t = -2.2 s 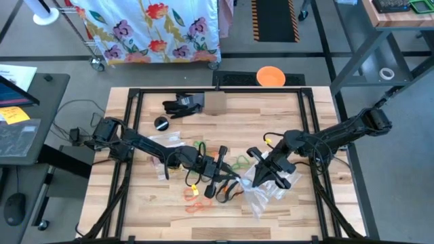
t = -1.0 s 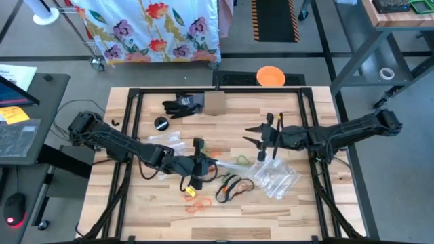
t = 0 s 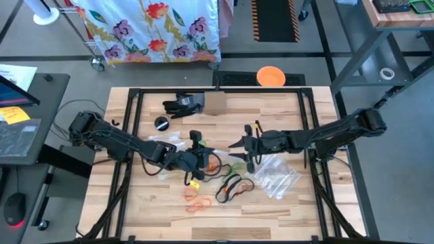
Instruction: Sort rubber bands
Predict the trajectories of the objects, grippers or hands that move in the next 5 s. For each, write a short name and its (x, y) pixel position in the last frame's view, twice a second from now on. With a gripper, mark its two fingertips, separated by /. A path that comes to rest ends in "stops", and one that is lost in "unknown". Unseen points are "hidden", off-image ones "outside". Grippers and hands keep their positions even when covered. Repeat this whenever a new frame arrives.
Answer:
clear plastic zip bag: (229, 159) (228, 158) (228, 158) (228, 157) (229, 153) (229, 150) (228, 149) (225, 144) (226, 140) (227, 135) (227, 132)
robot's left gripper: (214, 149)/(214, 149) (214, 148)/(214, 148) (215, 150)/(215, 150) (216, 150)/(216, 150) (218, 151)/(218, 153) (221, 138)/(224, 147) (223, 139)/(225, 147) (217, 134)/(220, 141) (220, 140)/(220, 141) stops
robot's right gripper: (228, 154)/(228, 148) (227, 153)/(227, 146) (228, 152)/(228, 146) (229, 150)/(229, 148) (229, 148)/(229, 148) (229, 143)/(229, 143) (222, 143)/(222, 143) (222, 144)/(222, 144) (221, 143)/(221, 143) (224, 136)/(226, 130) (230, 129)/(234, 123)

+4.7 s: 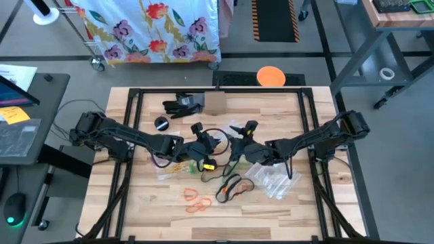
clear plastic zip bag: (228, 133) (227, 132) (227, 131) (224, 138) (224, 143) (227, 142) (227, 144) (227, 147) (229, 145) (234, 139) (238, 134)
robot's left gripper: (220, 141)/(220, 141) (219, 140)/(219, 140) (219, 140)/(219, 140) (219, 140)/(219, 140) (218, 139)/(218, 139) (221, 141)/(221, 141) (224, 145)/(224, 145) (220, 145)/(221, 149) (220, 143)/(223, 153) (208, 147)/(209, 156) (205, 149)/(206, 158)
robot's right gripper: (227, 133)/(230, 126) (232, 128)/(236, 122) (235, 125)/(237, 122) (226, 134)/(226, 134) (227, 138)/(227, 138) (230, 133)/(230, 133) (226, 139)/(226, 139) (228, 144)/(228, 144) (235, 144)/(235, 144) (237, 140)/(237, 140) (247, 128)/(247, 128)

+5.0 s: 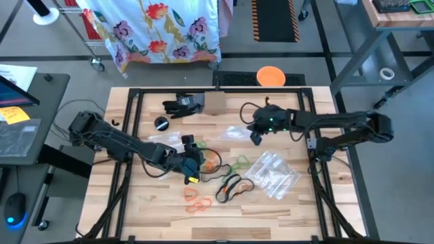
clear plastic zip bag: (238, 134) (237, 136) (236, 138) (235, 140) (230, 141) (225, 143) (222, 145) (221, 150) (221, 151) (221, 150) (226, 142)
robot's left gripper: (205, 149)/(206, 158) (209, 146)/(210, 154) (213, 146)/(213, 153) (211, 146)/(211, 152) (216, 152)/(216, 152) (218, 162)/(218, 162) (227, 145)/(227, 145) (224, 144)/(224, 144) (220, 145)/(220, 145) (219, 141)/(220, 145) (212, 147)/(213, 152)
robot's right gripper: (247, 128)/(247, 128) (245, 129)/(245, 129) (244, 133)/(244, 133) (244, 134)/(244, 134) (244, 134)/(244, 134) (242, 136)/(242, 136) (225, 144)/(225, 144) (222, 150)/(222, 150) (224, 144)/(224, 144) (225, 146)/(225, 146) (240, 131)/(240, 131)

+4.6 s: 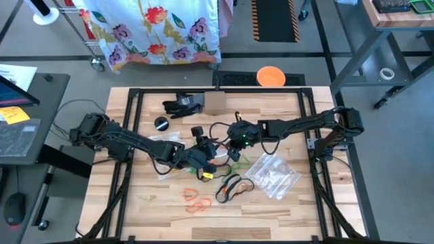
clear plastic zip bag: (221, 150) (228, 140) (234, 130) (235, 126) (232, 127) (232, 126) (232, 126) (231, 130) (230, 136) (226, 138) (222, 140)
orange rubber band: hidden hidden (243, 123) (241, 124) (238, 125) (238, 125) (238, 125) (237, 129) (236, 135) (230, 137) (223, 140)
orange rubber band: hidden hidden (214, 155) hidden hidden hidden hidden hidden (223, 159) (221, 153) (219, 148)
robot's left gripper: (218, 138)/(220, 143) (210, 149)/(211, 154) (212, 143)/(213, 148) (215, 147)/(215, 152) (219, 145)/(219, 150) (217, 149)/(217, 153) (218, 149)/(218, 149) (223, 154)/(223, 154) (225, 154)/(225, 154) (217, 139)/(217, 139) (218, 140)/(218, 140)
robot's right gripper: (225, 145)/(225, 145) (244, 131)/(244, 131) (250, 124)/(250, 124) (245, 126)/(245, 126) (244, 127)/(244, 127) (243, 127)/(243, 127) (243, 127)/(243, 127) (243, 128)/(243, 128) (239, 138)/(239, 138) (226, 154)/(226, 154) (221, 152)/(221, 152)

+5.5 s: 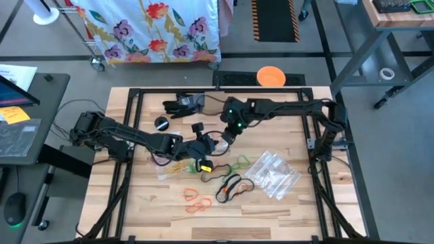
clear plastic zip bag: (218, 142) (217, 146) (216, 147) (216, 146) (217, 144) (218, 141) (221, 138) (225, 132) (224, 123) (223, 120) (223, 125)
orange rubber band: (217, 142) (218, 143) (218, 146) (218, 146) (218, 143) (219, 140) (223, 136) (229, 130) (228, 123) (225, 124) (225, 129)
orange rubber band: (216, 142) (218, 142) (218, 145) (217, 146) (218, 144) (218, 141) (222, 137) (228, 131) (228, 124) (224, 125) (224, 130)
robot's left gripper: (218, 141)/(218, 141) (221, 141)/(221, 141) (220, 140)/(220, 140) (216, 141)/(216, 141) (218, 143)/(218, 143) (218, 137)/(219, 142) (211, 134)/(213, 140) stops
robot's right gripper: (223, 138)/(223, 138) (222, 143)/(222, 143) (223, 145)/(223, 145) (223, 144)/(223, 144) (222, 143)/(222, 143) (224, 143)/(224, 143) (236, 131)/(236, 131) (238, 132)/(238, 132) (237, 127)/(237, 127) stops

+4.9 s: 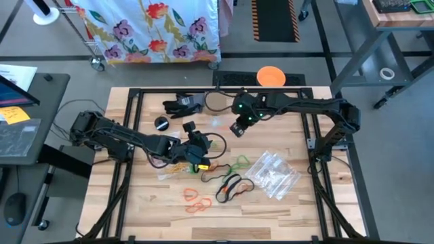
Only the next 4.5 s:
clear plastic zip bag: (223, 125) (222, 126) (220, 125) (221, 125) (223, 123) (223, 124) (222, 126) (223, 133) (226, 140) (228, 145)
orange rubber band: (225, 129) (224, 130) (221, 129) (223, 129) (225, 127) (225, 128) (224, 129) (225, 135) (227, 142) (227, 147)
orange rubber band: (224, 129) (224, 130) (221, 129) (223, 130) (225, 127) (225, 128) (224, 130) (225, 136) (227, 143) (227, 148)
orange rubber band: (212, 167) (212, 167) (212, 167) (212, 167) (212, 167) (212, 167) (214, 164) (220, 156) (224, 148) (227, 145)
robot's left gripper: (209, 134)/(212, 139) (209, 140)/(210, 146) (209, 159)/(209, 165) (207, 159)/(209, 164) (208, 159)/(209, 164) (210, 162)/(210, 163) (213, 159)/(213, 159) (223, 147)/(223, 147) (226, 144)/(226, 144) (226, 138)/(226, 138)
robot's right gripper: (236, 126)/(237, 126) (234, 125)/(234, 125) (234, 128)/(234, 128) (236, 129)/(236, 129) (237, 126)/(237, 126) (238, 128)/(238, 128) (238, 131)/(238, 131) (233, 137)/(234, 137) (233, 145)/(233, 144) (233, 149)/(233, 149)

